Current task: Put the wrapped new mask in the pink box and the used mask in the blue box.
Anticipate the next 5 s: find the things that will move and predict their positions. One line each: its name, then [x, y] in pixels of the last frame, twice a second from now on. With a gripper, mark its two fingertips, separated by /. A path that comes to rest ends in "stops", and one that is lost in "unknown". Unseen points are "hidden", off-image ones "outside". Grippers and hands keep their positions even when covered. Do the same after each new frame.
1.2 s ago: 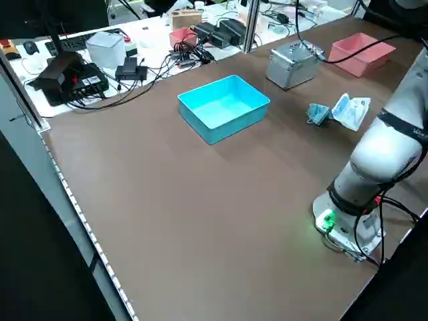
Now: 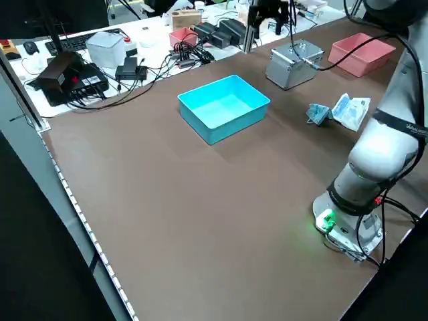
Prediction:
crumpled blue used mask: [319, 114] [319, 114] [319, 114] [319, 114] [319, 114] [319, 113] [318, 109] [316, 105] [306, 85] [296, 65] [279, 53]
plastic-wrapped new mask: [350, 112] [350, 112] [350, 112] [350, 112] [350, 112] [350, 112] [350, 112] [350, 112] [351, 108] [352, 103] [354, 93]
left gripper: [253, 34]/[278, 34] [270, 62]/[291, 55] [293, 78]/[310, 70] [307, 95]/[322, 89] [313, 109]/[327, 105] [315, 115]/[325, 111] [316, 111]/[323, 108] [317, 107]/[320, 105] [307, 88]/[311, 87] [297, 68]/[300, 67] [280, 56]/[284, 56]
right gripper: outside outside outside outside [350, 71]/[360, 71] [349, 89]/[357, 89] [350, 96]/[356, 96] [351, 103]/[354, 103] [353, 99]/[356, 99] [354, 93]/[357, 93] [357, 83]/[359, 83]

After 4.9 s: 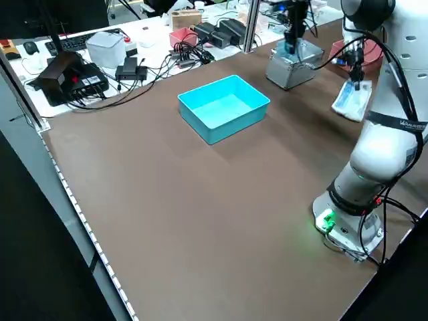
crumpled blue used mask: [288, 50] [254, 62] [225, 73] [224, 87] [223, 101] [222, 110] stops
plastic-wrapped new mask: [352, 100] [358, 75] [362, 52] hidden hidden hidden [364, 57] stops
left gripper: [290, 54]/[293, 53] [255, 64]/[259, 64] [225, 75]/[229, 75] [224, 88]/[227, 87] [222, 101]/[226, 100] [217, 100]/[225, 98] [208, 73]/[227, 69] [219, 51]/[239, 47] [231, 29]/[251, 25] [237, 17]/[258, 13] [238, 17]/[258, 13]
right gripper: [356, 90]/[358, 90] [359, 63]/[362, 63] [362, 41]/[365, 41] [361, 45]/[367, 45] [360, 49]/[368, 49] [359, 45]/[370, 45] [356, 29]/[373, 29] outside outside outside outside

